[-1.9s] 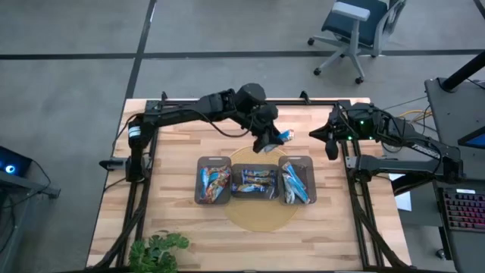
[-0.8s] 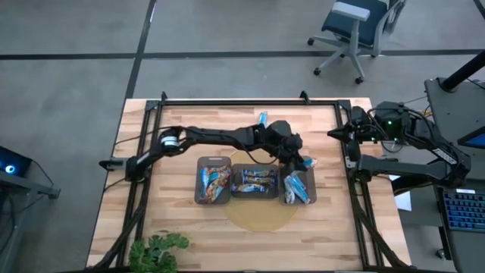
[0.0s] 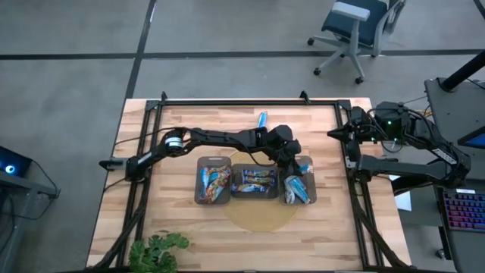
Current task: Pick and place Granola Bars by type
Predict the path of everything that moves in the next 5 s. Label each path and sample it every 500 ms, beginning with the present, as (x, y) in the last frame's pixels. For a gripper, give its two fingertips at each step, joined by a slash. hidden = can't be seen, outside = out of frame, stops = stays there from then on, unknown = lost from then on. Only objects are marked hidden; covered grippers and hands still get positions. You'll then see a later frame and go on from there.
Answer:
robot's left gripper: (302, 172)/(303, 175) (302, 171)/(303, 177) (302, 171)/(303, 178) (299, 172)/(300, 179) (300, 167)/(301, 174) (300, 162)/(301, 170) (298, 162)/(299, 171) (297, 162)/(298, 171) (298, 165)/(299, 174) (301, 160)/(302, 169) (302, 162)/(303, 171)

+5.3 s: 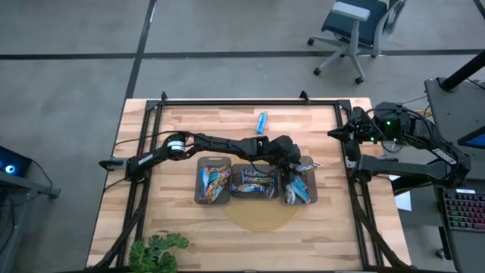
robot's left gripper: (301, 164)/(302, 173) (300, 164)/(302, 173) (299, 166)/(301, 174) (300, 170)/(300, 175) (300, 172)/(300, 172) (306, 165)/(306, 165) (305, 152)/(305, 152) (275, 138)/(275, 138) (244, 130)/(244, 130) stops
robot's right gripper: (327, 134)/(327, 134) (327, 134)/(327, 134) (327, 134)/(327, 134) (327, 134)/(327, 134) (327, 134)/(327, 134) (327, 134)/(327, 134) (330, 137)/(330, 137) (323, 153)/(324, 151) (319, 165)/(320, 156) (317, 175)/(315, 164) (315, 176)/(313, 166)

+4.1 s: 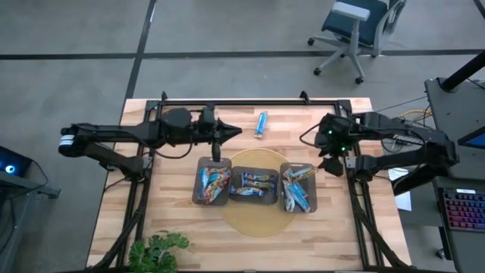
robot's right gripper: (318, 167)/(319, 157) (317, 176)/(315, 165) (315, 176)/(313, 166) (315, 178)/(314, 168) (314, 173)/(314, 170) (315, 174)/(315, 174) (309, 170)/(309, 170) (306, 174)/(306, 170) (305, 181)/(304, 169) stops

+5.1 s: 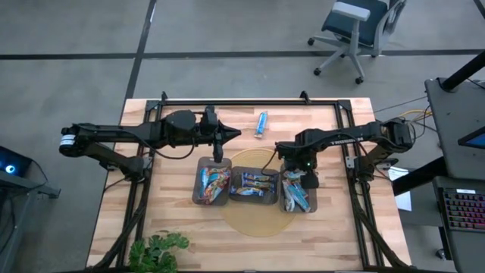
light blue granola bar: (299, 174) (299, 174) (299, 175) (299, 181) (299, 193) (297, 190) (296, 188) stops
robot's left gripper: (241, 132)/(241, 132) (241, 132)/(241, 132) (241, 132)/(241, 132) (240, 132)/(240, 132) (240, 132)/(240, 132) (240, 132)/(240, 132) (240, 132)/(240, 132) (240, 132)/(240, 132) (240, 132)/(240, 132) (226, 128)/(226, 128) (215, 121)/(215, 121)
robot's right gripper: (306, 182)/(305, 171) (309, 181)/(308, 174) (311, 179)/(311, 176) (307, 178)/(306, 176) (310, 191)/(308, 190) (306, 185)/(304, 184) (300, 187)/(295, 184) (299, 189)/(292, 183) (281, 176)/(281, 176) (266, 149)/(266, 149) (262, 123)/(262, 123)

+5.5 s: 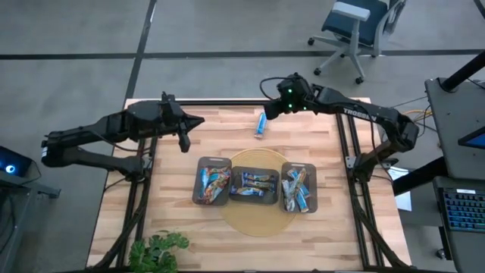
robot's right gripper: (269, 106)/(270, 105) (255, 115)/(262, 114) (254, 112)/(264, 110) (249, 109)/(258, 108) (256, 114)/(265, 114) (258, 120)/(267, 120) (258, 120)/(267, 120) (262, 123)/(271, 123) (263, 123)/(269, 123) stops

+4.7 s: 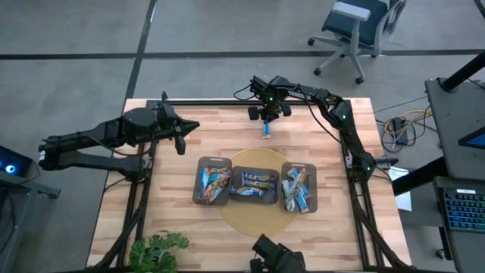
light blue granola bar: (266, 125) (268, 121) (269, 116) (275, 114) (285, 119) (298, 127) (313, 138) (317, 159) (310, 169) (302, 178) (298, 184)
robot's right gripper: (265, 123)/(266, 122) (265, 122)/(266, 122) (264, 115)/(266, 115) (273, 113)/(274, 112) (280, 115)/(281, 113) (295, 127)/(295, 126) (313, 136)/(313, 135) (318, 161)/(317, 159) (312, 168)/(311, 166) (311, 176)/(311, 174) (307, 182)/(307, 180)

